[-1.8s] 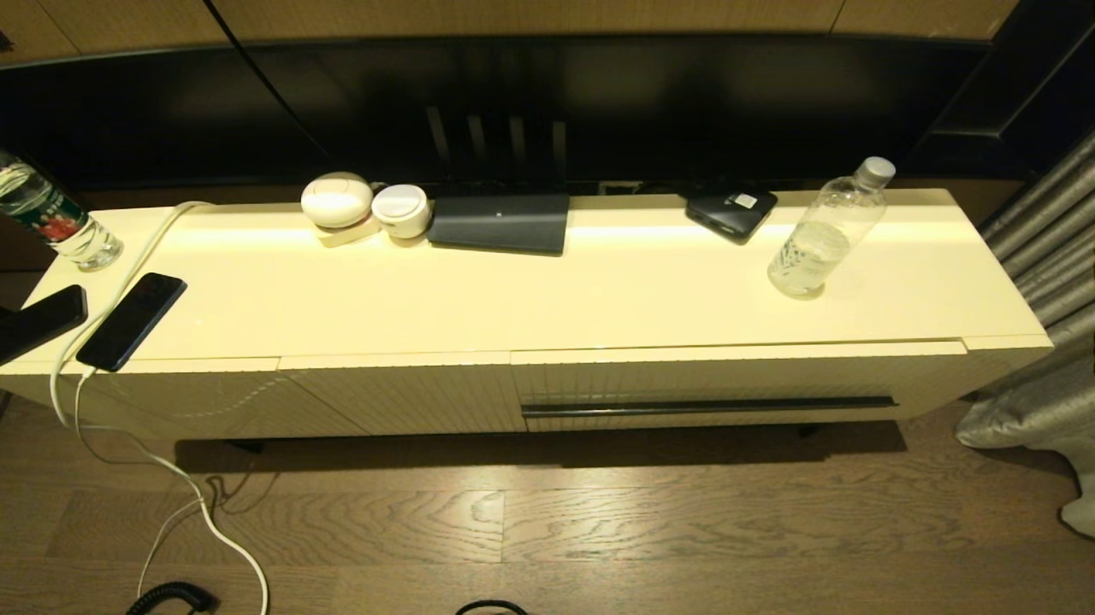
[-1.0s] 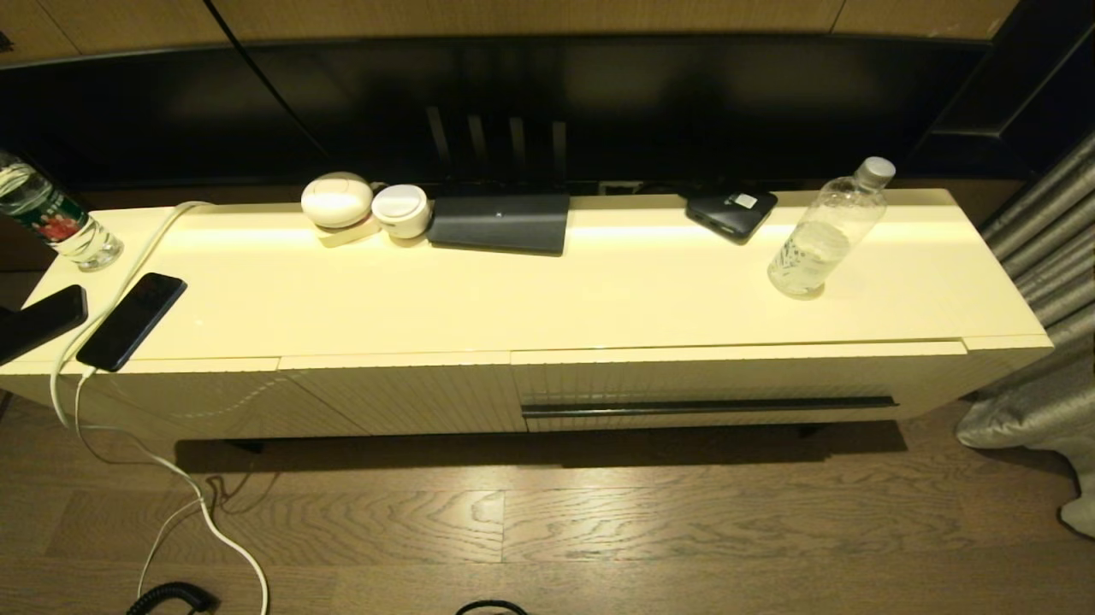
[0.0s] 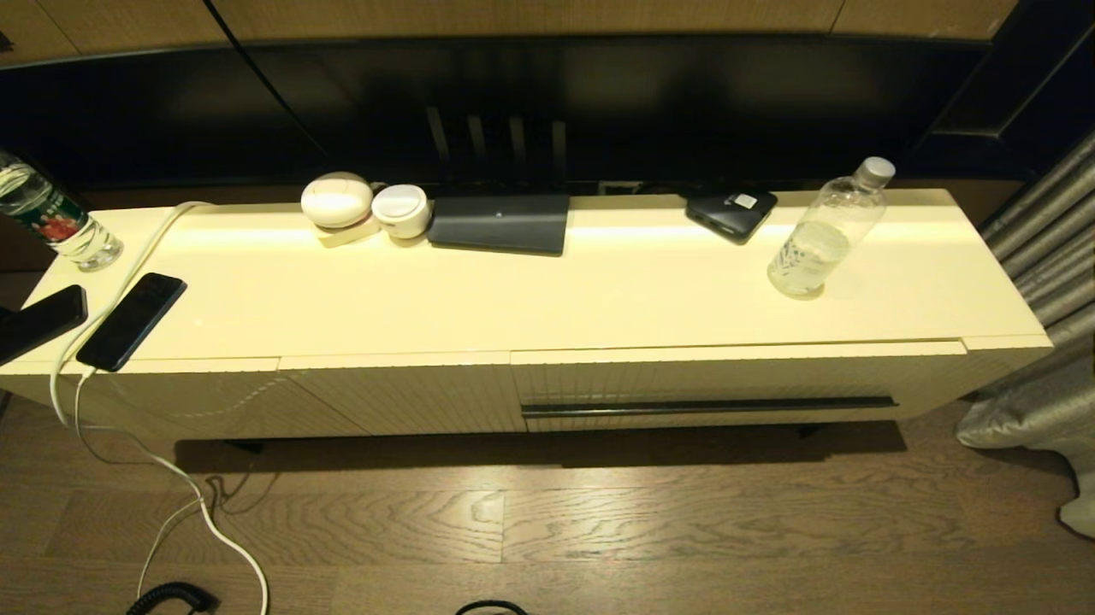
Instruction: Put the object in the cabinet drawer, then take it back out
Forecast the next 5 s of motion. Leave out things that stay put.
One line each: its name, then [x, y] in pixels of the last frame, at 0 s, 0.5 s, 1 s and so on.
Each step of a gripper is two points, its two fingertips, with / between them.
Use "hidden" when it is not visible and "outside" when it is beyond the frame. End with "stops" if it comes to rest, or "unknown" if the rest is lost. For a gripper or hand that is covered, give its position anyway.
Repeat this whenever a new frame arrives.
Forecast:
robot's right gripper: outside outside outside outside [1040, 468]/[1040, 465] [891, 435]/[891, 433] [815, 434]/[816, 432] [765, 449]/[765, 447] [742, 474]/[742, 472] [757, 514]/[755, 496] [773, 552]/[762, 489]

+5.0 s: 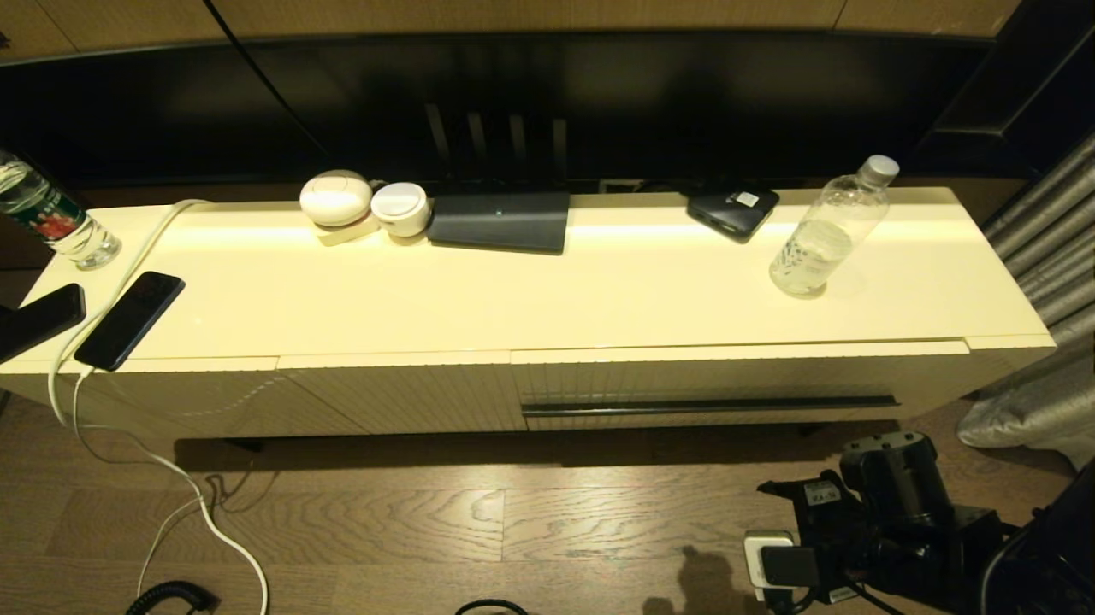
robot's right gripper: [773, 552]/[762, 489] [765, 548]/[753, 473] [757, 526]/[745, 451] [751, 516]/[740, 442] [748, 503]/[737, 431] [741, 486]/[732, 417] [736, 472]/[728, 405] [733, 469]/[725, 404] [735, 475]/[727, 410] [741, 496]/[730, 428] [750, 526]/[736, 455]

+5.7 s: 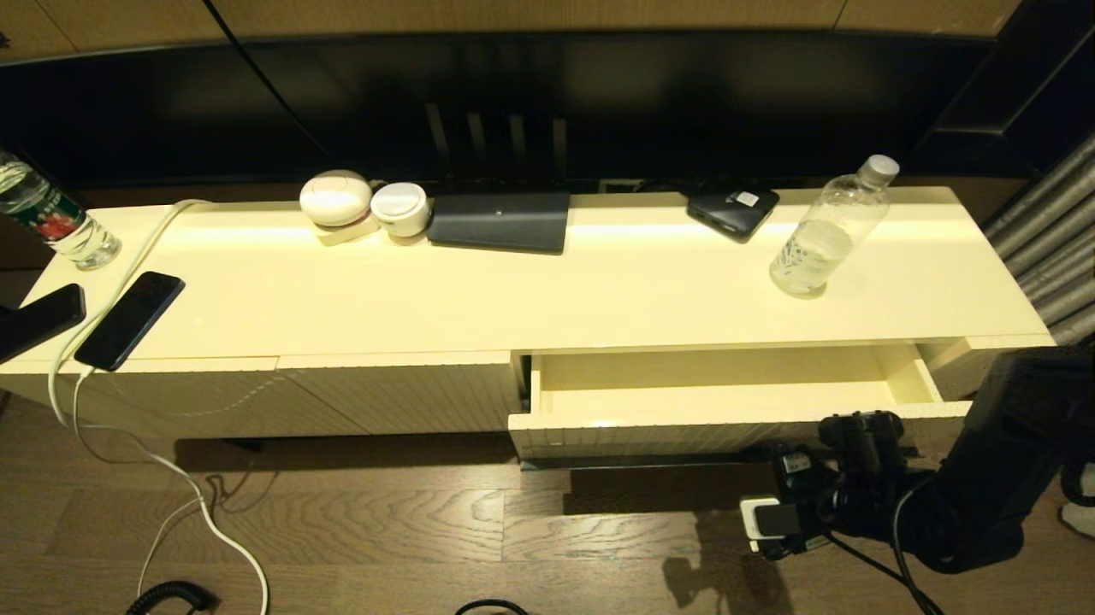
robot's right gripper: [759, 530]/[744, 455] [781, 513]/[768, 432] [873, 542]/[868, 505] [915, 530]/[916, 528] [816, 451]/[818, 450] [755, 408]/[756, 408] [739, 396]/[741, 396] [733, 383]/[735, 384] [741, 391]/[743, 391] [753, 392]/[754, 392] [750, 374]/[752, 374]

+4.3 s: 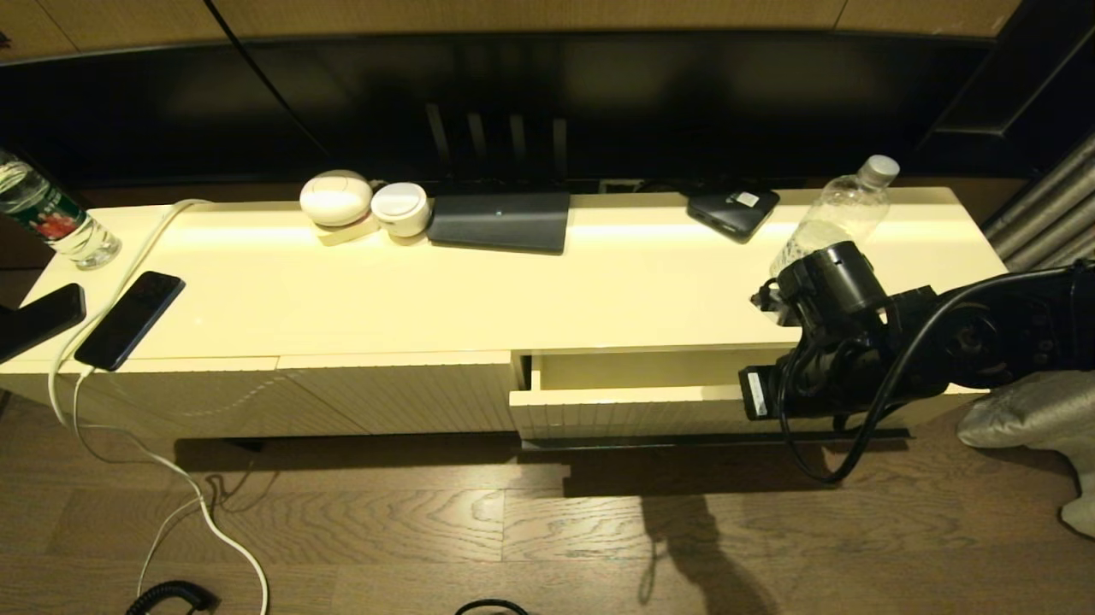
cream cabinet drawer with black handle: [734, 396] [734, 396] [734, 397] [735, 399] [736, 402] [742, 416] [745, 428] [747, 438] stops
robot's right gripper: [749, 403]/[750, 403] [754, 380]/[756, 380] [746, 371]/[748, 371] [737, 365]/[738, 365] [743, 393]/[744, 393] [748, 429]/[749, 429] [763, 476]/[764, 476] [773, 518]/[775, 518] [773, 523]/[774, 523] [765, 464]/[767, 464] [809, 401]/[821, 400]

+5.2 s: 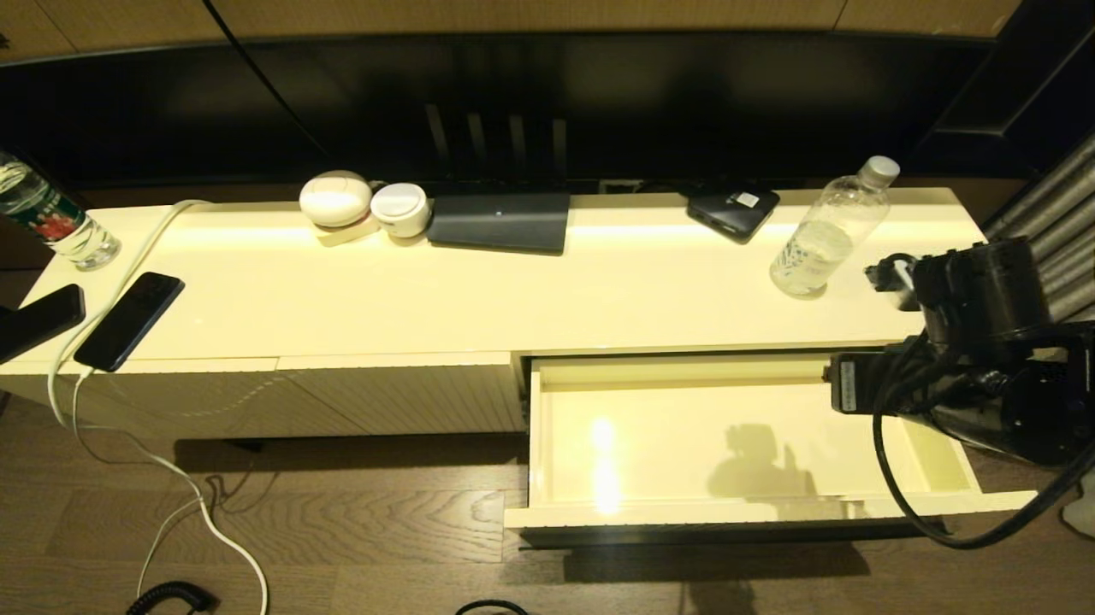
clear plastic bottle with white cap: [828, 231] [828, 231] [828, 231] [828, 231] [828, 231] [828, 231] [828, 230] [830, 223] [832, 232] [835, 266] [843, 343]
robot's right gripper: [828, 373]/[868, 374] [842, 314]/[920, 325] [818, 267]/[907, 275] [792, 245]/[882, 248] [794, 226]/[883, 228] [789, 202]/[878, 204] [785, 186]/[873, 185] [795, 182]/[872, 179] [809, 183]/[859, 181] [801, 222]/[851, 207] [783, 323]/[820, 288]

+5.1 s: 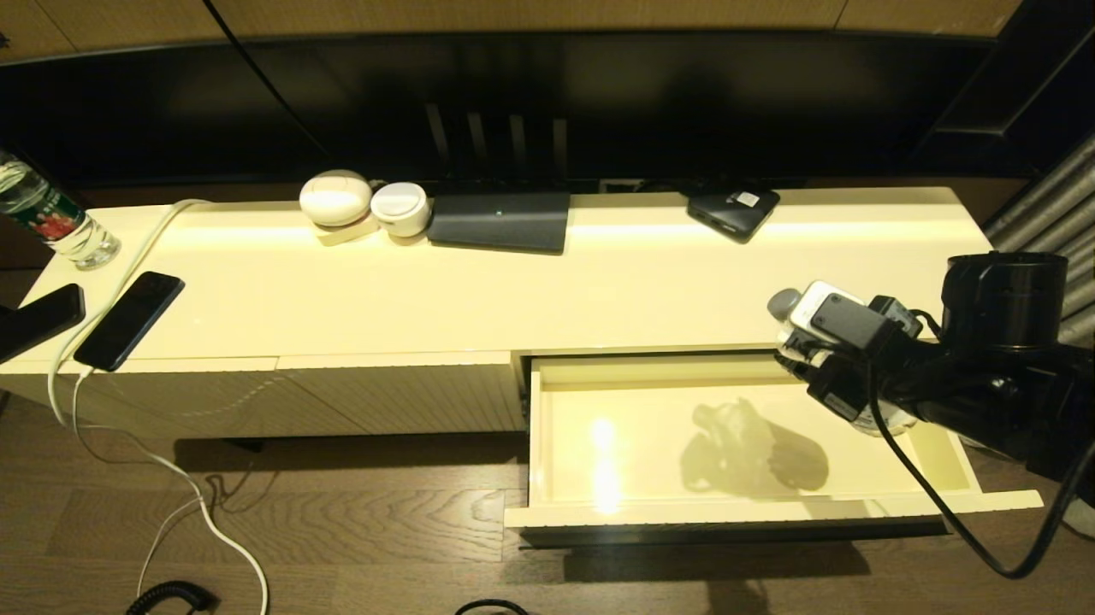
clear plastic bottle with white cap: [847, 367] [838, 407] [833, 446] [826, 447] [819, 449] [755, 422] [735, 411] [740, 427] [753, 457] stops
robot's right gripper: [782, 356]/[812, 315] [787, 423]/[793, 374] [795, 469]/[786, 421] [793, 472]/[780, 426] [791, 487]/[771, 432] [787, 493]/[763, 423] [786, 454]/[771, 375] [831, 455]/[823, 381] [851, 507]/[851, 505] [866, 605]/[867, 603] [866, 610]/[868, 609]

